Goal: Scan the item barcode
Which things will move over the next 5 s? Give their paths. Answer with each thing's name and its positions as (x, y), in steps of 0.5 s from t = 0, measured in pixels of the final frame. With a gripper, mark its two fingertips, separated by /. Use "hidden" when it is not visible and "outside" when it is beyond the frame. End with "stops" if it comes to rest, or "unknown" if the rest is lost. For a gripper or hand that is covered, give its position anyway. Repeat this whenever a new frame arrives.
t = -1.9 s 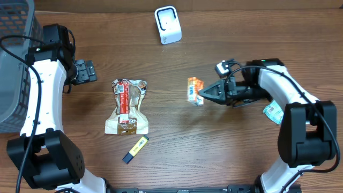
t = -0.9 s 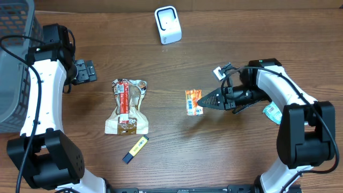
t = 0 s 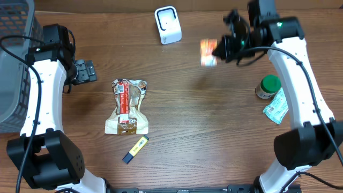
small orange packet: (208, 53) (195, 2) hidden hidden hidden hidden hidden (233, 72) (247, 82) hidden hidden
robot's right gripper: (214, 54)/(214, 54) (202, 1)/(202, 1) outside (175, 7)/(175, 7) (174, 11)/(174, 11) (175, 11)/(175, 11) (192, 30)/(192, 30) (242, 73)/(244, 73) (246, 84)/(249, 84) (201, 86)/(206, 86) (152, 120)/(154, 120)

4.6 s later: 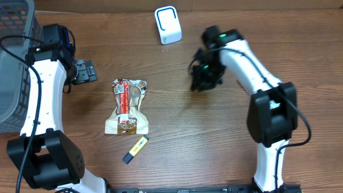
yellow highlighter with dark cap: (136, 149) (136, 149) (136, 149) (136, 149) (136, 149) (136, 149) (152, 145) (171, 129) (185, 107) (188, 102) (189, 102)
robot's right gripper: (190, 91)/(196, 92) (145, 129)/(145, 129) (127, 142)/(146, 144) (128, 141)/(141, 146) (133, 148)/(143, 153) (134, 146)/(143, 150) (146, 146)/(151, 149) (178, 118)/(182, 120) (187, 98)/(200, 99) (183, 103)/(193, 105) (178, 114)/(182, 115)

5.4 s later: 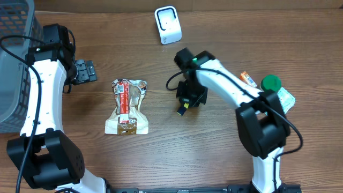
yellow highlighter with dark cap: (189, 102) (188, 103) (187, 105) (187, 105) (188, 105) (195, 95) (192, 50) (188, 13) hidden hidden hidden
robot's right gripper: (184, 105)/(188, 106) (183, 108)/(187, 110) (181, 108)/(184, 109) (181, 108)/(186, 110) (182, 108)/(185, 109) (188, 99)/(190, 100) (190, 70)/(192, 71) (192, 19)/(195, 19) (182, 6)/(184, 4) (186, 14)/(187, 12) (181, 19)/(181, 17)

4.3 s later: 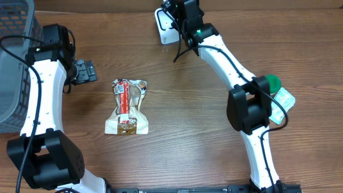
robot's right gripper: (185, 11)/(186, 9) (184, 18)/(184, 16) (183, 18)/(183, 16) (186, 18)/(186, 16) (188, 18)/(188, 17) (219, 30)/(222, 29) (229, 89)/(231, 88) (238, 102)/(248, 101) (214, 97)/(224, 98) (156, 110)/(163, 109) (129, 113)/(136, 113)

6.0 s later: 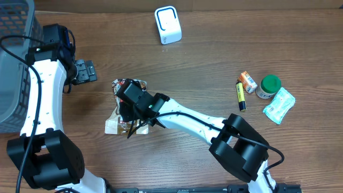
red stick sachet: (124, 100) (124, 101) (126, 102) (138, 95) (159, 91) (168, 65) (171, 33) (166, 3) (171, 6) (177, 16) (181, 24)
robot's right gripper: (122, 112)/(132, 109) (125, 116)/(131, 114) (129, 119)/(129, 119) (139, 111)/(139, 111) (165, 106)/(165, 106) (172, 101)/(172, 101) (180, 55)/(180, 55) (184, 25)/(184, 25) (185, 16)/(185, 16) (190, 29)/(190, 29) (192, 28)/(192, 28)

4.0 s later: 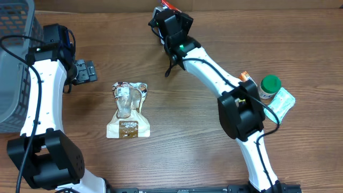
red stick sachet: (171, 6) (177, 16) (181, 24) (183, 26) hidden (222, 85) (231, 93) stops
beige and brown snack pouch: (129, 110) (129, 110) (129, 110) (129, 110) (129, 110) (129, 110) (129, 110) (129, 110) (129, 110) (133, 110) (155, 109)
robot's right gripper: (185, 16)/(185, 16) (190, 29)/(190, 29) (192, 28)/(192, 28) (193, 32)/(193, 32) (207, 64)/(207, 64) (224, 97)/(225, 97) (229, 101)/(237, 99) (194, 97)/(202, 96) (144, 111)/(154, 107) (135, 118)/(146, 112) (159, 115)/(170, 109)

